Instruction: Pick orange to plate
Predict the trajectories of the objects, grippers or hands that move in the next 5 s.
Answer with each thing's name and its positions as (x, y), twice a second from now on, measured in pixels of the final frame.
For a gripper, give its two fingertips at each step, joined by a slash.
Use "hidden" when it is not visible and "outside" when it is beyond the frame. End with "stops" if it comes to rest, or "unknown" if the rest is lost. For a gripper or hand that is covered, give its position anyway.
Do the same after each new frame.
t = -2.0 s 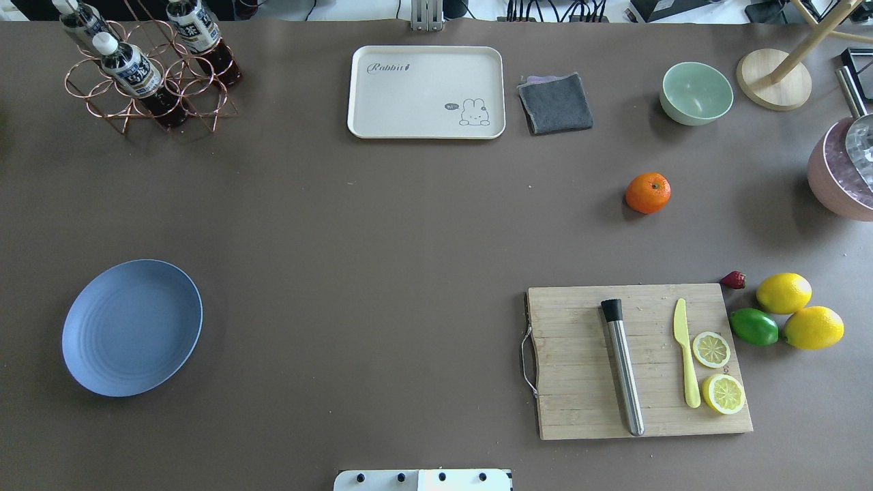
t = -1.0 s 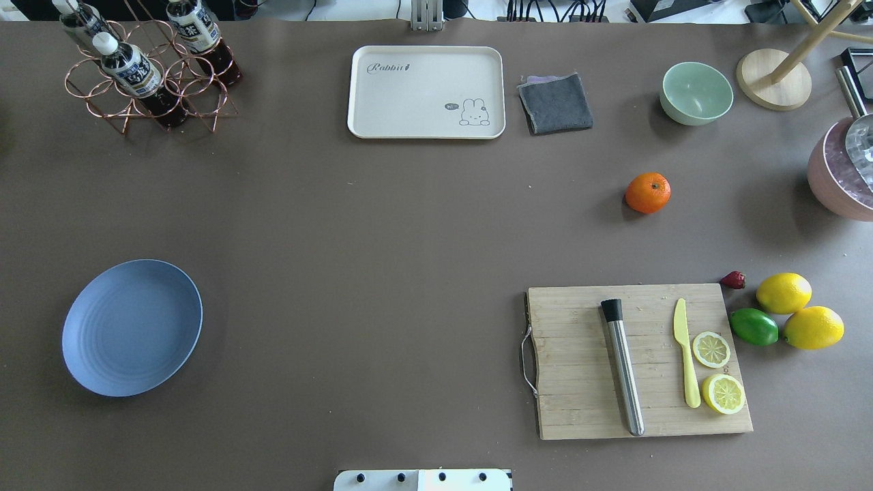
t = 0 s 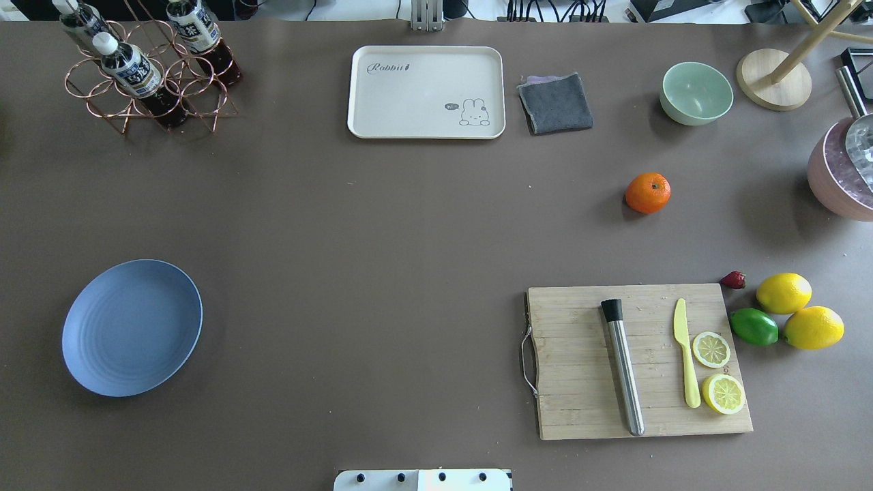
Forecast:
blue plate: (132, 327) (132, 327) (132, 327) (132, 327) (132, 327) (132, 327) (132, 327) (145, 320) (175, 302) (277, 247) (398, 239)
robot's left gripper: outside outside outside outside (27, 287)/(66, 288) (57, 304)/(94, 306) (74, 308)/(102, 311) (91, 310)/(97, 311) (117, 300)/(119, 300) (236, 241)/(237, 240) (344, 242)/(346, 241)
robot's right gripper: outside outside (872, 191)/outside (790, 205)/(841, 203) (764, 214)/(815, 213) stops

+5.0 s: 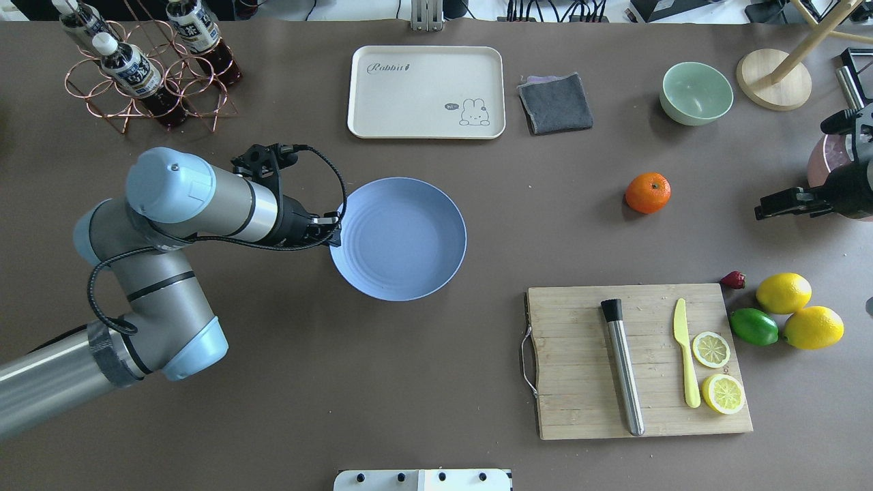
blue plate: (398, 239) (419, 248) stops
orange: (648, 192) (648, 192) (648, 192) (648, 192) (648, 192) (648, 192) (648, 192) (635, 191) (621, 189) (578, 197) (493, 217)
robot's left gripper: (344, 242)/(346, 241) (363, 252)/(367, 251) (296, 211)/(329, 204) (96, 160)/(146, 163) outside outside outside outside stops
robot's right gripper: (759, 214)/(811, 212) (757, 213)/(808, 210) (731, 193)/(783, 190) (668, 171)/(722, 167) (644, 172)/(696, 168) (635, 180)/(684, 178) (624, 195)/(671, 193) (623, 202)/(669, 200) (619, 200)/(659, 198) (542, 199)/(580, 202) (441, 227)/(480, 236)

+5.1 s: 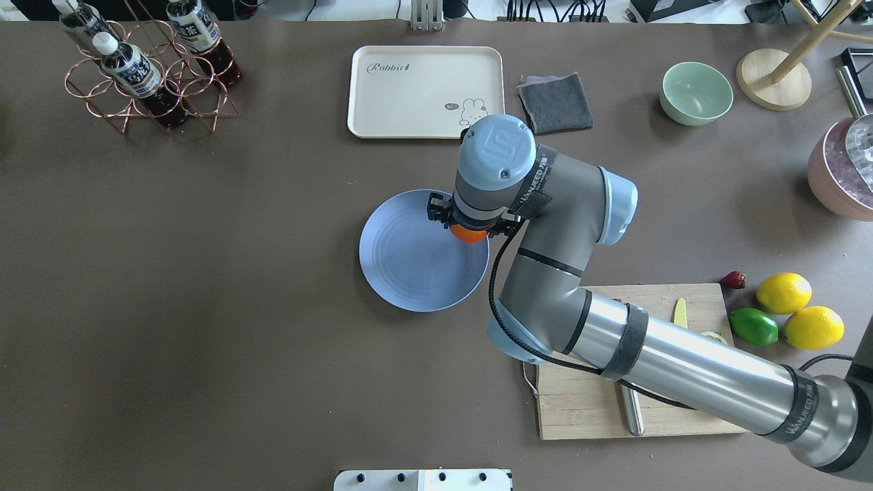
orange: (469, 222) (426, 245) stops
robot's right gripper: (424, 235)/(463, 244) (402, 249)/(440, 258) (399, 250)/(442, 259) (402, 215)/(453, 225) (530, 155)/(584, 157) (750, 150)/(807, 136) outside outside outside stops

